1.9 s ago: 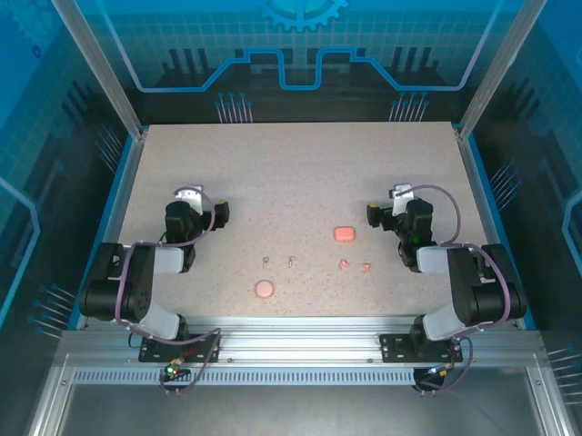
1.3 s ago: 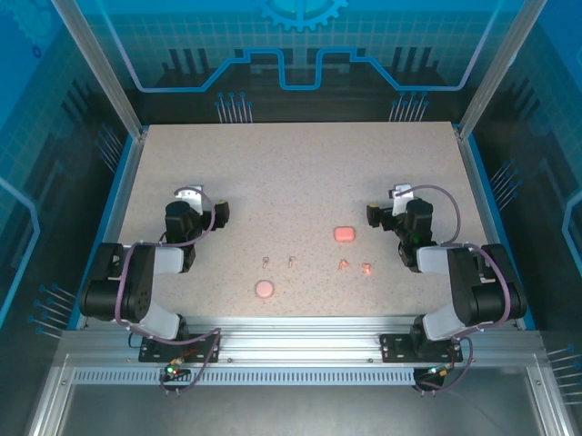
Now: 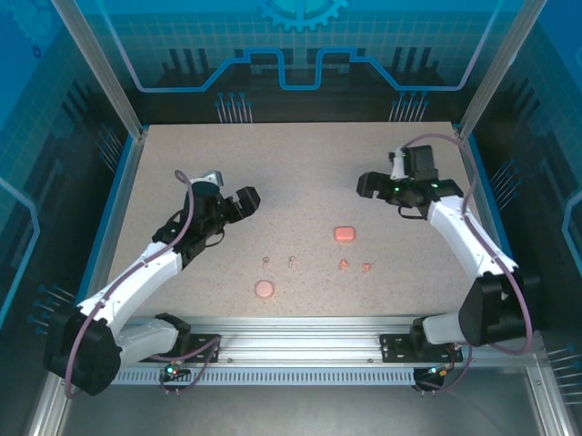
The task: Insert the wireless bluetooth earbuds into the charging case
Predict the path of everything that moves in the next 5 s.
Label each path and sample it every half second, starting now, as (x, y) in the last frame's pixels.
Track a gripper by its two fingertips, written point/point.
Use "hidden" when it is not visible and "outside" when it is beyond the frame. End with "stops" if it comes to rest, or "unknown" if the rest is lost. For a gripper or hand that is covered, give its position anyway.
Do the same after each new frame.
pink rectangular charging case: (345, 233) (345, 233) (345, 233) (345, 233) (344, 234) (344, 234) (335, 224) (320, 207) (317, 204) stops
robot's left gripper: (227, 205)/(253, 194) (247, 221)/(270, 204) (254, 221)/(276, 204) (255, 221)/(278, 204) (256, 219)/(278, 202) (258, 216)/(280, 199) (270, 219)/(290, 205) (292, 225)/(312, 216) (304, 215)/(318, 208) (307, 210)/(315, 205) (310, 206)/(315, 203)
robot's right gripper: (362, 186)/(389, 192) (339, 224)/(366, 226) (332, 234)/(359, 232) (333, 233)/(357, 233) (333, 234)/(356, 234) (335, 234)/(353, 235) (322, 219)/(338, 225) (311, 197)/(323, 210) (308, 198)/(319, 212) stops

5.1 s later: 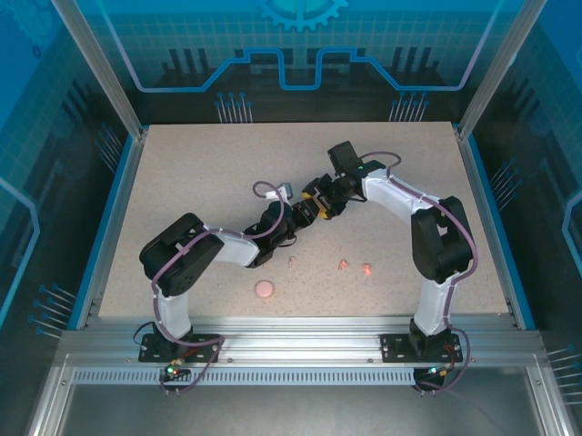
pink rectangular charging case: (316, 204) (315, 204) (314, 204) (310, 204) (305, 193) (310, 193) (310, 193) (311, 192) (312, 190) (313, 189) (315, 183)
robot's left gripper: (310, 205)/(315, 203) (308, 207)/(315, 203) (309, 206)/(313, 203) (307, 206)/(311, 204) (306, 192)/(309, 191) (310, 195)/(313, 195) (311, 194)/(313, 193) (310, 193)/(313, 193) (312, 190)/(314, 190) stops
robot's right gripper: (306, 198)/(317, 212) (306, 198)/(317, 212) (305, 198)/(317, 212) (315, 176)/(330, 196) (337, 189)/(350, 203) (326, 193)/(338, 197) (318, 198)/(329, 202) (330, 193)/(341, 198) (321, 197)/(329, 201) (319, 194)/(323, 196) (320, 192)/(320, 193)

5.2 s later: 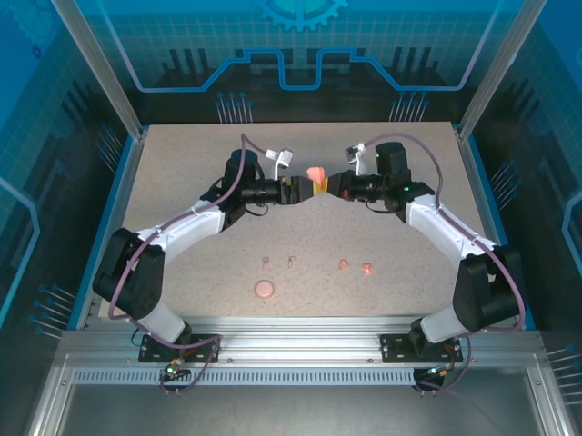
pink rectangular charging case: (316, 179) (318, 177) (315, 189) (313, 188) (311, 187) (310, 188) (309, 191) (304, 171) (301, 145) (297, 120) (294, 119)
robot's left gripper: (307, 190)/(319, 188) (292, 161)/(308, 166) (299, 185)/(308, 185) (307, 193)/(313, 193) (307, 192)/(312, 192) (307, 191)/(310, 190) (305, 194)/(308, 194) (310, 176)/(314, 180) (309, 150)/(315, 155) (297, 122)/(305, 127) (286, 116)/(293, 119)
robot's right gripper: (323, 186)/(323, 186) (328, 180)/(328, 180) (324, 189)/(324, 189) (318, 187)/(318, 186) (318, 187)/(318, 187) (318, 187)/(318, 187) (331, 173)/(342, 170) (353, 184)/(382, 187) (357, 205)/(382, 213) (346, 239)/(371, 248) (343, 258)/(362, 266)

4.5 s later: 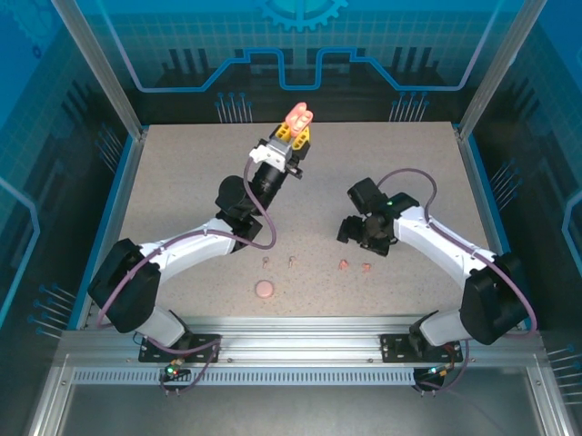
robot's left gripper: (298, 123)/(305, 127) (286, 116)/(293, 119) (286, 117)/(294, 120) (286, 119)/(294, 122) (286, 122)/(294, 125) (287, 122)/(294, 125) (289, 123)/(296, 127) (290, 124)/(298, 128) (293, 126)/(300, 130) (297, 129)/(304, 133) (303, 127)/(309, 132)
robot's right gripper: (346, 239)/(371, 248) (343, 258)/(362, 266) (336, 257)/(350, 265) (336, 259)/(349, 267) (338, 262)/(349, 268) (338, 261)/(349, 267) (339, 261)/(348, 266) (340, 262)/(347, 265) (341, 251)/(347, 252) (343, 217)/(350, 218) (354, 133)/(362, 133)

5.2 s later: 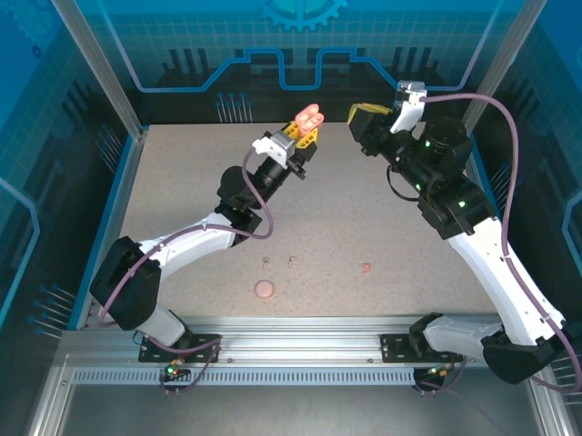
pink rectangular charging case: (307, 121) (326, 119) (328, 119) (329, 119) (330, 118) (331, 119) (332, 121) (333, 122) (332, 121) (333, 120) (332, 128)
robot's left gripper: (308, 124)/(315, 129) (326, 122)/(333, 128) (329, 123)/(335, 129) (329, 123)/(336, 129) (330, 122)/(336, 127) (329, 121)/(336, 126) (332, 125)/(339, 130) (331, 126)/(338, 130) (332, 126)/(338, 130) (332, 125)/(339, 129) (331, 133)/(338, 137)
robot's right gripper: (355, 108)/(363, 108) (337, 103)/(344, 102) (329, 111)/(335, 110) (329, 115)/(334, 114) (330, 117)/(335, 116) (327, 117)/(333, 116) (329, 122)/(337, 121) (328, 121)/(343, 122) (329, 119)/(348, 124) (328, 112)/(348, 118) (353, 109)/(373, 117)

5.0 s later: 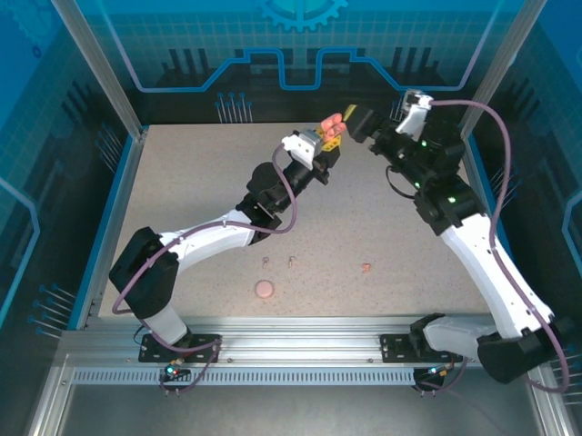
pink rectangular charging case: (332, 128) (315, 146) (305, 149) stops
pink earbud: (331, 133) (313, 150) (303, 154) stops
robot's left gripper: (331, 132)/(338, 136) (314, 149)/(320, 153) (304, 153)/(310, 157) (302, 153)/(309, 158) (301, 155)/(307, 159) (300, 154)/(307, 159) (300, 154)/(306, 159) (300, 154)/(306, 159) (300, 154)/(306, 159) (301, 155)/(308, 160) (304, 156)/(310, 161)
robot's right gripper: (351, 108)/(372, 117) (373, 198)/(394, 212) (364, 253)/(380, 259) (359, 262)/(375, 265) (361, 263)/(374, 266) (361, 262)/(374, 265) (361, 263)/(372, 266) (362, 263)/(370, 266) (365, 263)/(373, 265) (362, 194)/(370, 195) (352, 126)/(361, 123)

